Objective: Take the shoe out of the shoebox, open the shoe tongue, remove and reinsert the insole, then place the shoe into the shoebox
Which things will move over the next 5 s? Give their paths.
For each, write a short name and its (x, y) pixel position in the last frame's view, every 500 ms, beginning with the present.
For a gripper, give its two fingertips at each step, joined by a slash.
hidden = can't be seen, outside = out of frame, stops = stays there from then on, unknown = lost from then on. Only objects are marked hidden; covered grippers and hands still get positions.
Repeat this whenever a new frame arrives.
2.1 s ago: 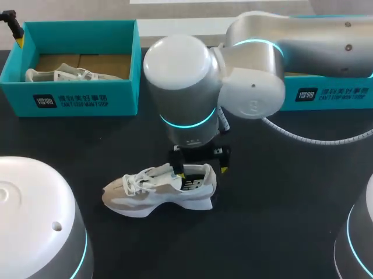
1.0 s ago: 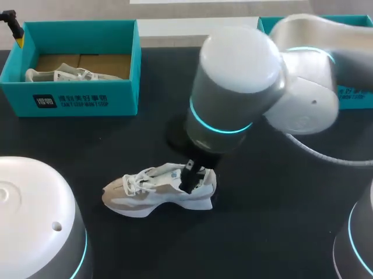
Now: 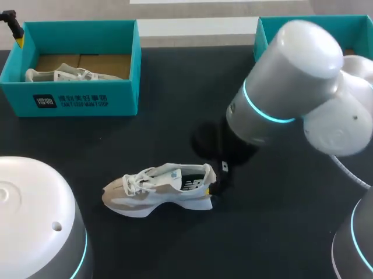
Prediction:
robot's left gripper: (21, 49)/outside (21, 49)/outside (21, 49)/outside (21, 49)/outside (21, 49)/outside (21, 49)/outside (21, 49)/outside (21, 49)/outside (21, 49)/outside (22, 49)/outside (26, 64)/outside
robot's right gripper: (208, 194)/(207, 162) (226, 197)/(223, 166) (224, 197)/(223, 166) (221, 194)/(221, 165) (212, 199)/(213, 170) (201, 203)/(200, 174) (195, 207)/(194, 180) stops

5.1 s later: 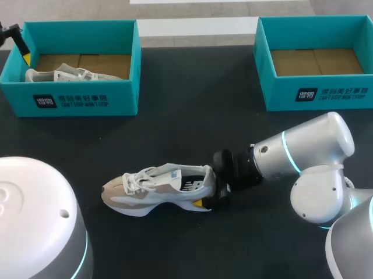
robot's left gripper: (27, 67)/outside (33, 68)/(9, 90) (59, 75)/(51, 100) (57, 80)/(65, 101) (59, 87)/(81, 99) (69, 104)/(101, 106) (100, 134)/(134, 132) (120, 143)/(154, 143) (123, 142)/(157, 142) (142, 167)/(176, 169) (152, 176)/(186, 178)

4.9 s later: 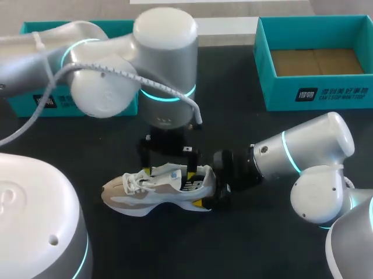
robot's left gripper: (152, 174)/(186, 177) (153, 179)/(186, 181) (144, 183)/(176, 185) (142, 179)/(156, 178) (130, 176)/(132, 176) (109, 179)/(111, 179) (98, 188)/(118, 184) (96, 163)/(130, 161) (117, 136)/(147, 145) (157, 134)/(164, 142) (176, 164)/(176, 164)

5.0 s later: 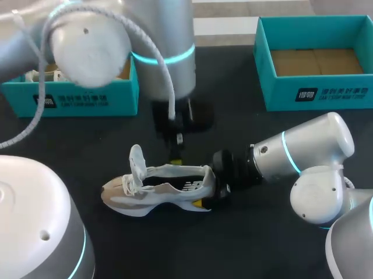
robot's left gripper: (176, 164)/(176, 164) (177, 188)/(177, 189) (183, 187)/(183, 187) (186, 185)/(186, 185) (178, 185)/(178, 185) (179, 188)/(179, 189) (177, 197)/(177, 198) (182, 191)/(178, 203) (181, 190)/(178, 203) (177, 192)/(176, 197) (172, 193)/(171, 194)

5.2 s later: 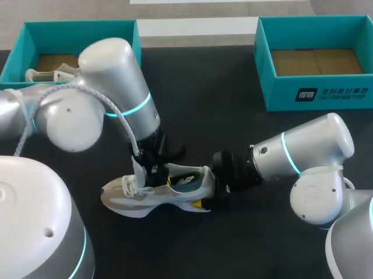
blue and black insole: (159, 186) (161, 182) (174, 178) (177, 177) (177, 177) (177, 178) (178, 178) (181, 170) (184, 146) (182, 109) (181, 89)
robot's left gripper: (167, 189)/(167, 190) (166, 181)/(166, 182) (182, 175)/(181, 176) (190, 170)/(187, 177) (186, 168)/(183, 180) (186, 170)/(184, 185) (190, 180)/(190, 182) (193, 175)/(192, 177) (191, 147)/(191, 149) (184, 99)/(183, 100) (181, 90)/(180, 91)

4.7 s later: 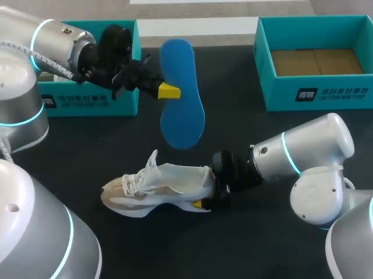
blue and black insole: (182, 95) (180, 84) (183, 75) (193, 67) (194, 68) (200, 88) (208, 105) (215, 106) stops
robot's left gripper: (181, 93)/(180, 94) (181, 89)/(180, 90) (180, 65)/(179, 66) (193, 53)/(192, 53) (194, 57)/(193, 57) (202, 72)/(201, 72) (206, 92)/(206, 92) (217, 91)/(216, 90) stops

